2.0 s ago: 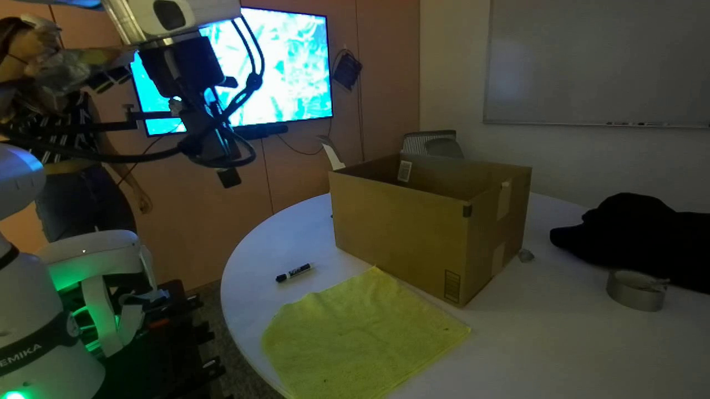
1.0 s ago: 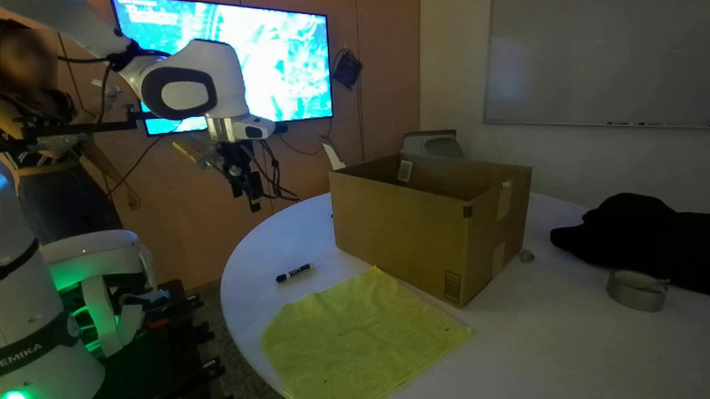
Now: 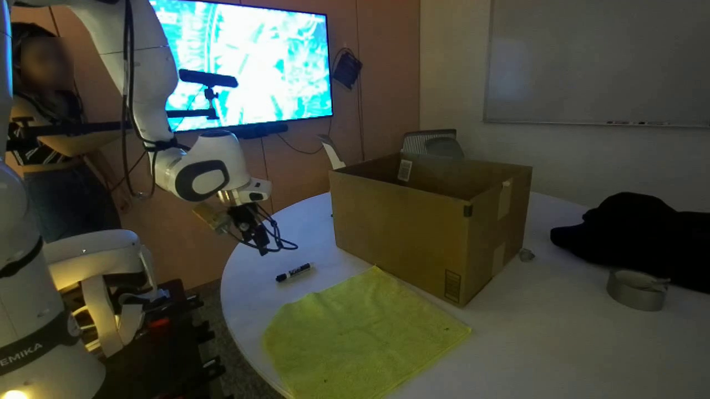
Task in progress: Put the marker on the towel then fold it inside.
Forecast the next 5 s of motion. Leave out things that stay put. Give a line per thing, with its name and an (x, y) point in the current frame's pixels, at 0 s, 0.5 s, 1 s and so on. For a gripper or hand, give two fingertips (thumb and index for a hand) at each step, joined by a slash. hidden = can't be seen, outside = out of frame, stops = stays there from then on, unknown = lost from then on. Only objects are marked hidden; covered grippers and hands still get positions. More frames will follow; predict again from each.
black and white marker: (294, 273) (294, 273) (294, 273) (291, 271) (291, 270) (292, 275) (295, 279) (324, 292) (338, 316) (342, 323) (342, 323)
human hand on the left: (124, 122)/(133, 129) (129, 122)/(139, 129) (135, 123)/(145, 130) (139, 125)/(149, 132) (137, 124)/(147, 132) (120, 102)/(130, 109) (108, 97)/(119, 104) (114, 116)/(124, 122) (115, 119)/(125, 128) (115, 109)/(125, 116) (113, 114)/(123, 121)
gripper: (263, 253)/(247, 241) (286, 258)/(268, 249) (287, 271)/(268, 263) (295, 275)/(274, 268) (298, 279)/(281, 272) (296, 279)/(291, 277) (296, 281)/(290, 279) (329, 299)/(324, 296) (342, 323)/(338, 319) (346, 326)/(337, 318) (350, 299)/(335, 288)

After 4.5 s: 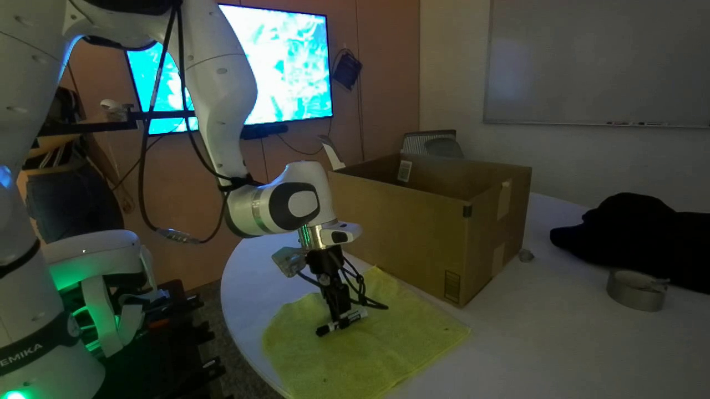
yellow towel: (359, 335) (359, 335) (359, 335) (359, 335) (360, 334) (359, 334) (358, 333) (361, 335) (365, 341) (370, 347) (372, 349)
human hand on the left: (115, 109)/(125, 115) (113, 113)/(123, 121) (110, 118)/(120, 127) (113, 122)/(124, 132) (115, 123)/(126, 133) (111, 115)/(122, 123) (85, 96)/(95, 104) (63, 85)/(72, 93) (63, 85)/(73, 94) (62, 85)/(73, 94) (74, 98)/(85, 107)
gripper: (345, 326)/(337, 319) (352, 301)/(336, 290) (317, 292)/(302, 278) (304, 305)/(290, 287) (313, 309)/(299, 290) (312, 304)/(305, 296) (312, 298)/(312, 298) (340, 298)/(340, 298) (348, 354)/(348, 351) (338, 364)/(344, 339) (341, 324)/(341, 296)

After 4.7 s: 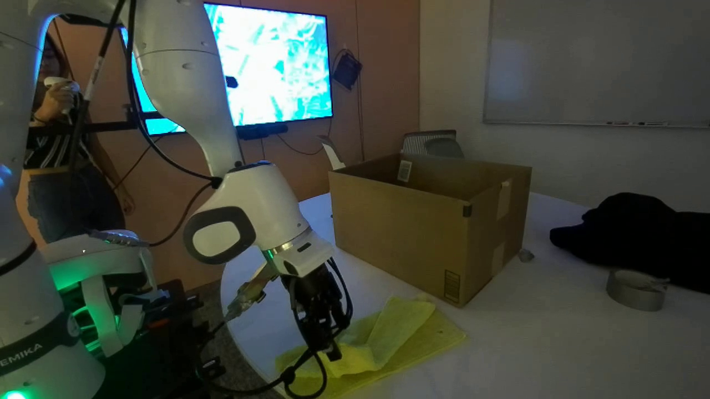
yellow towel: (372, 349) (372, 349) (372, 349) (372, 349) (374, 348) (374, 350) (381, 309) (394, 237) (409, 144) (410, 139) (422, 193)
human hand on the left: (62, 85)/(73, 94) (80, 105)/(91, 113) (97, 124)/(110, 133) (110, 135)/(121, 141) (96, 122)/(108, 131) (89, 91)/(101, 99) (93, 44)/(104, 50) (109, 3)/(120, 8) (156, 18)/(166, 25) (190, 48)/(200, 56) (181, 53)/(190, 60)
human hand on the right: (123, 206)/(128, 216) (121, 204)/(125, 214) (118, 201)/(122, 211) (116, 201)/(120, 212) (117, 203)/(122, 213) (140, 201)/(144, 211) (154, 201)/(159, 212) (161, 202)/(166, 212) stops
gripper: (337, 355)/(343, 326) (339, 316)/(336, 289) (341, 320)/(333, 296) (360, 343)/(347, 317) (371, 357)/(354, 331) (368, 348)/(360, 337) (380, 306)/(375, 300) (401, 208)/(397, 206) (404, 98)/(400, 99) (405, 112)/(401, 112) (416, 165)/(409, 163)

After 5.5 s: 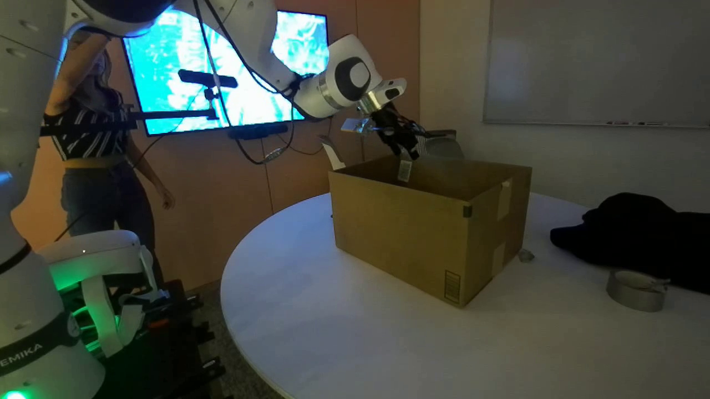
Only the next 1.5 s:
human hand on the left: (98, 25)/(109, 31) (43, 2)/(54, 5) (2, 8)/(11, 14) outside
human hand on the right: (163, 199)/(167, 208) (156, 203)/(159, 213) (143, 207)/(148, 217) (130, 209)/(134, 219)
gripper: (416, 157)/(400, 154) (391, 138)/(372, 134) (334, 152)/(319, 144) (258, 191)/(257, 174)

